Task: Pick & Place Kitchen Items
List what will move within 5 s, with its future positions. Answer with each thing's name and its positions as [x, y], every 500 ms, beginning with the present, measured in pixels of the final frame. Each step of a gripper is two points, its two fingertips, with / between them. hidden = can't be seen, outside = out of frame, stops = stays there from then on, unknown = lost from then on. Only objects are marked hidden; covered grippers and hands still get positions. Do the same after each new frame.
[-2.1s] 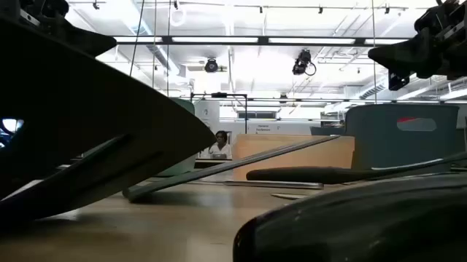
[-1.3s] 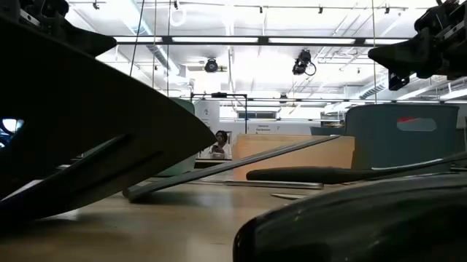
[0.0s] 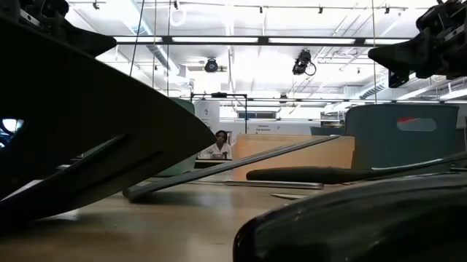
gray slotted spatula: [175, 179] [175, 179] [175, 179] [175, 179] [175, 179] [175, 179] [175, 179] [175, 179] [175, 179] [175, 178] [177, 143]
robot's left gripper: [116, 44]/[115, 43] [116, 38]/[115, 37] [116, 37]/[115, 36] [122, 33]/[122, 33] [103, 56]/[102, 55] [35, 78]/outside [34, 156]/outside [42, 158]/outside [36, 182]/outside [25, 189]/outside [17, 173]/outside
robot's right gripper: [369, 54]/[368, 55] [370, 46]/[369, 47] [368, 50]/[367, 51] [368, 55]/[367, 56] [363, 59]/[362, 61] [363, 58]/[362, 59] [363, 64]/[362, 66] [362, 66]/[361, 67] stops

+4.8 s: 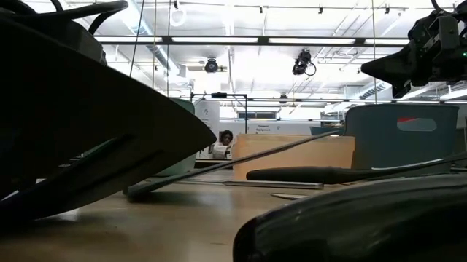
gray slotted spatula: [175, 178] [179, 109] hidden [152, 13] [145, 32] [130, 64] hidden hidden hidden hidden hidden
robot's left gripper: [12, 191]/outside [61, 70]/[38, 61] outside [118, 14]/[115, 16] [116, 23]/[110, 27] [121, 57]/[112, 61] [130, 73]/[120, 77] [133, 83]/[123, 86] [134, 102]/[125, 105] [129, 112]/[119, 115] [135, 110]/[119, 115]

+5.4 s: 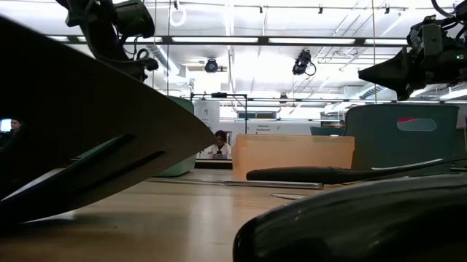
robot's left gripper: [140, 101]/[124, 108] [145, 16]/[144, 15] outside [133, 27]/[133, 27] [126, 33]/[126, 33] stops
robot's right gripper: [358, 75]/[358, 76] [358, 75]/[358, 76] [358, 74]/[358, 76] [358, 74]/[358, 76] [358, 74]/[358, 76] [358, 74]/[358, 76] [358, 74]/[358, 76] [359, 74]/[358, 75] [358, 39]/[357, 41] outside outside

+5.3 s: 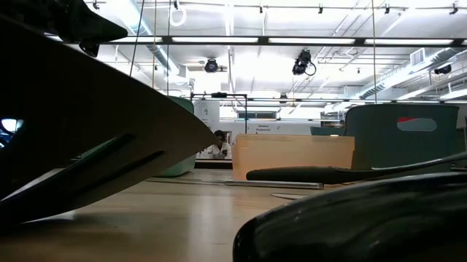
light wooden spatula: [358, 202] [358, 202] [358, 202] hidden hidden [431, 122] hidden [378, 1] [374, 13] [370, 18] [342, 25]
robot's right gripper: outside outside outside outside outside outside outside outside [378, 33]/[373, 40] [377, 39]/[373, 45] [344, 24]/[344, 30]

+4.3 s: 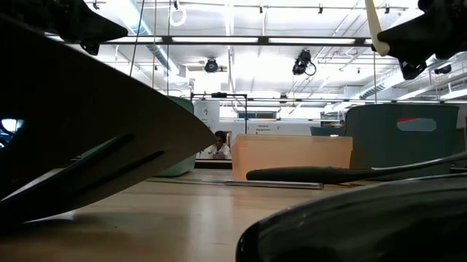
light wooden spatula: [374, 20] [365, 15] [309, 40] hidden hidden hidden hidden hidden hidden hidden hidden
robot's right gripper: [377, 38]/[373, 45] [364, 27]/[361, 34] [314, 43]/[316, 47] [291, 102]/[295, 104] [292, 131]/[298, 133] [297, 159]/[303, 159] [302, 161]/[308, 161] [299, 166]/[305, 167] [297, 176]/[306, 176] [282, 149]/[296, 148] [269, 39]/[270, 40]

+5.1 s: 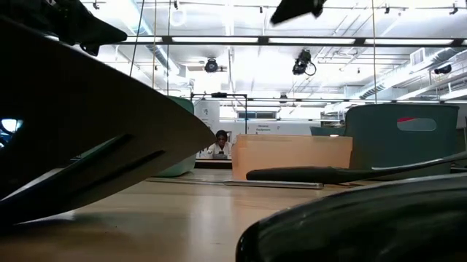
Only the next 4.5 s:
robot's right gripper: [274, 20]/[274, 21] outside outside [368, 17]/[368, 17] [365, 13]/[365, 13] [337, 20]/[337, 21] [349, 47]/[347, 51] [408, 102]/[400, 109] [400, 137]/[387, 141] [414, 165]/[399, 162]

